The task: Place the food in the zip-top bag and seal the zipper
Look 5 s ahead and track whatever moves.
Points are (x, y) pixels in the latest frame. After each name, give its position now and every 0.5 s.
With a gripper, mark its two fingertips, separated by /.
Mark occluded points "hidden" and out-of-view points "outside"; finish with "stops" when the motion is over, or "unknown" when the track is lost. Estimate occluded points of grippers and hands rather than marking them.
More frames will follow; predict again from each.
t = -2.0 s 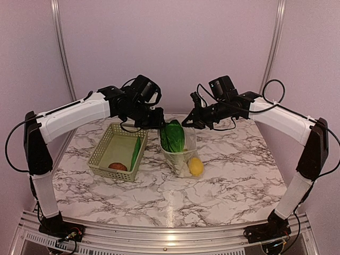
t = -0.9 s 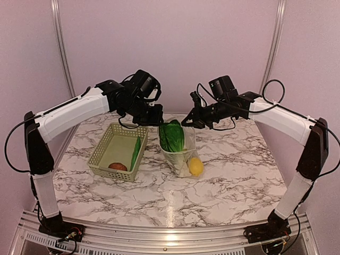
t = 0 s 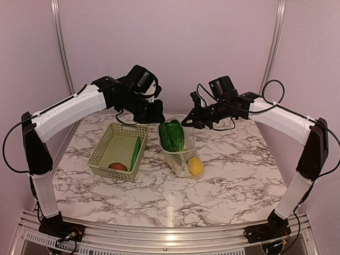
long green cucumber: (135, 154) (135, 154) (135, 154) (135, 154) (135, 154) (135, 154) (135, 154) (135, 154) (134, 155) (130, 146) (137, 129)
robot's left gripper: (162, 121)/(164, 121) (169, 128)/(171, 128) (172, 139)/(176, 139) (158, 113)/(173, 112) (124, 120)/(136, 118) (129, 134)/(138, 133) (132, 136)/(139, 135) (132, 140)/(138, 140) (134, 139)/(138, 138) (134, 135)/(135, 135) (125, 89)/(126, 89)

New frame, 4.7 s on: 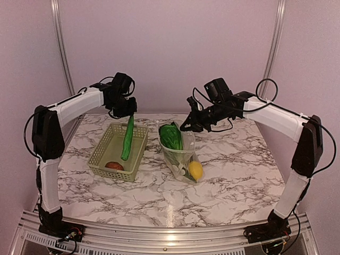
leafy green bok choy: (174, 148) (174, 148) (174, 148) (177, 147) (179, 145) stops
long green cucumber: (128, 138) (145, 121) (162, 108) (175, 126) (186, 144) (189, 152) (190, 160) (189, 158) (188, 156) stops
robot's left gripper: (131, 114)/(132, 113) (129, 78)/(130, 77) (152, 74)/(153, 73) (165, 94)/(166, 94) (174, 111)/(175, 111) (177, 122)/(178, 121) (181, 130)/(182, 130) (175, 116)/(191, 113) (125, 88)/(140, 81) (97, 127)/(113, 123) (106, 156)/(120, 154)
robot's right gripper: (181, 129)/(181, 129) (181, 129)/(181, 129) (181, 129)/(181, 129) (181, 122)/(181, 122) (187, 123)/(187, 123) (188, 123)/(188, 123) (188, 124)/(188, 124) stops

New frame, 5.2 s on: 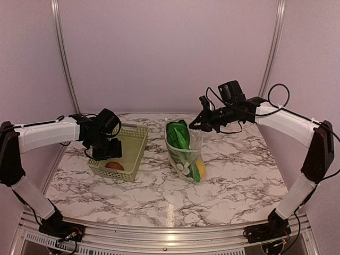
reddish-brown potato: (114, 167) (114, 167) (123, 167) (123, 167) (123, 167) (123, 167) (123, 167) (125, 167) (125, 164) (126, 140) (144, 111)
robot's left gripper: (107, 158)/(121, 156) (107, 164)/(121, 159) (119, 156)/(132, 152) (115, 139)/(129, 136) (107, 159)/(120, 156) (114, 164)/(127, 159) (115, 168)/(128, 163) (119, 166)/(130, 162) (119, 159)/(130, 156) (120, 138)/(130, 135) (135, 103)/(143, 97)

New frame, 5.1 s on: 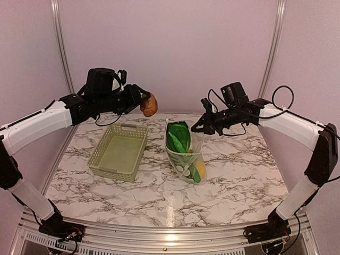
clear zip-top bag with white dots: (185, 152) (185, 152) (186, 152) (186, 152) (186, 152) (186, 152) (186, 152) (185, 151) (176, 149) stops
leafy green bok choy: (181, 147) (181, 148) (181, 148) (182, 148) (181, 147) (182, 147) (182, 147) (182, 147) (173, 147) stops
yellow lemon: (199, 169) (199, 169) (200, 170) (200, 170) (200, 170) (201, 170) (201, 170) (193, 169) (161, 164) stops
long green cucumber: (186, 157) (186, 157) (187, 158) (187, 158) (187, 158) (187, 158) (188, 158) (186, 157) (177, 152) (176, 154) (175, 155)
reddish-brown potato: (149, 105) (173, 118) (180, 124) (183, 130) (184, 151) (185, 156) (186, 157) (187, 155) (189, 145) (188, 149) (188, 150)
robot's left gripper: (142, 102)/(149, 96) (169, 113)/(178, 108) (172, 117)/(181, 113) (175, 123)/(185, 120) (177, 123)/(195, 118) (158, 97)/(175, 94) (161, 140)/(169, 139) (170, 137)/(170, 137) (170, 128)/(170, 128) (170, 131)/(170, 131) (166, 130)/(167, 129)
robot's right gripper: (192, 129)/(192, 129) (192, 130)/(192, 130) (192, 128)/(192, 128) (193, 128)/(193, 128) (191, 126)/(191, 126) (192, 127)/(192, 127) (193, 129)/(193, 129) (194, 125)/(196, 126) (180, 136)/(186, 135) (177, 129)/(184, 125) (172, 144)/(178, 138)

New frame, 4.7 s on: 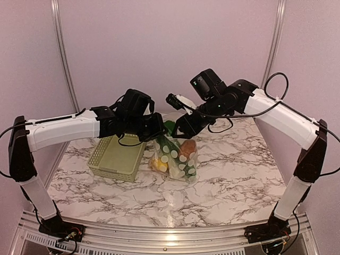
clear zip-top bag with white dots: (175, 151) (175, 152) (174, 152) (173, 154) (172, 154) (177, 163) (180, 168) stops
leafy green bok choy: (172, 149) (172, 150) (170, 150) (168, 152) (167, 152) (173, 162) (175, 168) stops
yellow lemon: (160, 165) (160, 165) (160, 166) (160, 167) (159, 168) (167, 182) (172, 191) stops
long green cucumber: (175, 155) (175, 155) (172, 156) (170, 156) (169, 156) (175, 165) (177, 171) stops
reddish-brown potato: (188, 149) (188, 150) (185, 151) (184, 152) (184, 152) (192, 157) (197, 162) stops
robot's left gripper: (167, 131)/(167, 131) (166, 130)/(167, 129) (157, 126)/(162, 122) (122, 129)/(133, 124) (126, 129)/(136, 127) (134, 139)/(140, 141) (144, 140)/(147, 143) (147, 148)/(149, 151) stops
robot's right gripper: (172, 136)/(179, 131) (171, 146)/(178, 139) (170, 143)/(174, 139) (159, 142)/(164, 138) (158, 137)/(158, 137) (172, 140)/(172, 140) (176, 150)/(176, 150) stops

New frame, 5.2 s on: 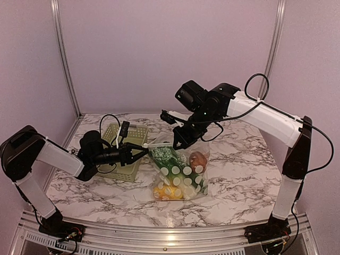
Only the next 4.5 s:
leafy green bok choy: (175, 168) (175, 168) (175, 169) (171, 171) (169, 173) (169, 173) (167, 172) (166, 169) (169, 164) (169, 165)
yellow lemon: (172, 191) (172, 191) (170, 194) (166, 195) (164, 197) (164, 197) (162, 195) (159, 190) (162, 183) (162, 184)
long green cucumber: (177, 171) (177, 171) (177, 173) (174, 173) (172, 174) (171, 174) (170, 173) (167, 170) stops
reddish-brown potato: (198, 162) (198, 162) (201, 171) (197, 171) (194, 172) (193, 172) (193, 172) (192, 168) (194, 161) (193, 161)
robot's left gripper: (148, 150)/(148, 151) (148, 150)/(148, 150) (153, 151)/(153, 151) (148, 153)/(148, 153) (147, 154)/(147, 154) (146, 154)/(146, 154) (145, 153)/(145, 153) (140, 147)/(140, 147) (139, 143)/(139, 143) (138, 143)/(138, 143)
robot's right gripper: (174, 149)/(174, 149) (174, 149)/(175, 148) (161, 138)/(165, 135) (146, 145)/(150, 139) (145, 148)/(148, 143) (144, 152)/(147, 147) (145, 150)/(145, 148) (152, 144)/(152, 143) (174, 143)/(175, 142) (194, 147)/(195, 146)

